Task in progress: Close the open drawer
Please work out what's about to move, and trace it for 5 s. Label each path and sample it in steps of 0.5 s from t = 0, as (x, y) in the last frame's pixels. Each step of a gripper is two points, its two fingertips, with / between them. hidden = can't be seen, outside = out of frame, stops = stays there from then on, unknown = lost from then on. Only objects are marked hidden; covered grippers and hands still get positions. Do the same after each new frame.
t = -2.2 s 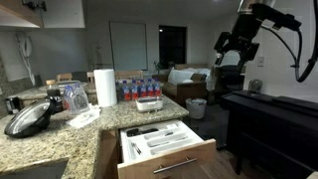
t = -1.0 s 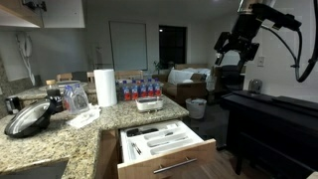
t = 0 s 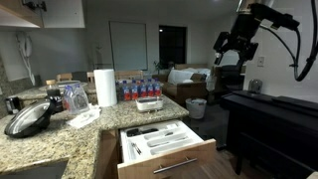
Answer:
gripper: (237, 70)/(218, 65) (231, 74)/(212, 70) (224, 86)/(205, 82) (225, 103)/(205, 100) (220, 118)/(199, 115) (207, 129)/(186, 126) (200, 139)/(179, 137) (198, 148)/(177, 148) (200, 151)/(180, 155) (201, 153)/(182, 159) (200, 156)/(181, 163)

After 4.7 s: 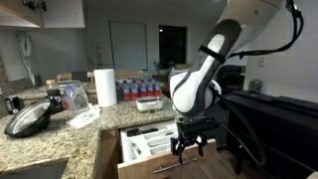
wooden drawer with white cutlery tray: (163, 149) (163, 149) (163, 148) (162, 148) (161, 146) (159, 144) (157, 142) (156, 140) (155, 139) (154, 137) (153, 137)
gripper: (201, 156)/(182, 162) (199, 154)/(181, 161) (196, 153)/(179, 160) (195, 148)/(179, 154) (196, 143)/(180, 150) (192, 140)/(177, 146) (186, 136)/(171, 141) (181, 135)/(166, 139) (178, 133)/(164, 137) (177, 131)/(163, 135) (176, 130)/(162, 133)

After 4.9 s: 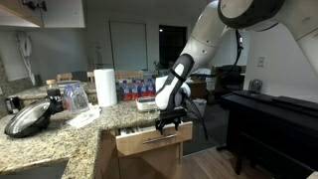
wooden drawer with white cutlery tray: (154, 137) (153, 136) (152, 135) (151, 134) (150, 133) stops
gripper: (176, 130)/(162, 134) (175, 128)/(161, 132) (173, 127)/(160, 130) (170, 128)/(157, 130) (166, 129)/(153, 130) (165, 131)/(152, 129) (165, 133)/(152, 130) (162, 134)/(148, 131) (167, 141)/(152, 138) (178, 142)/(161, 143) (186, 133)/(169, 139)

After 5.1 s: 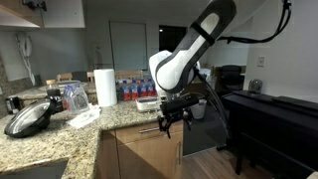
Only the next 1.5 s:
gripper: (189, 130)/(170, 137) (196, 122)/(178, 131) (203, 113)/(186, 121) (207, 101)/(192, 109)

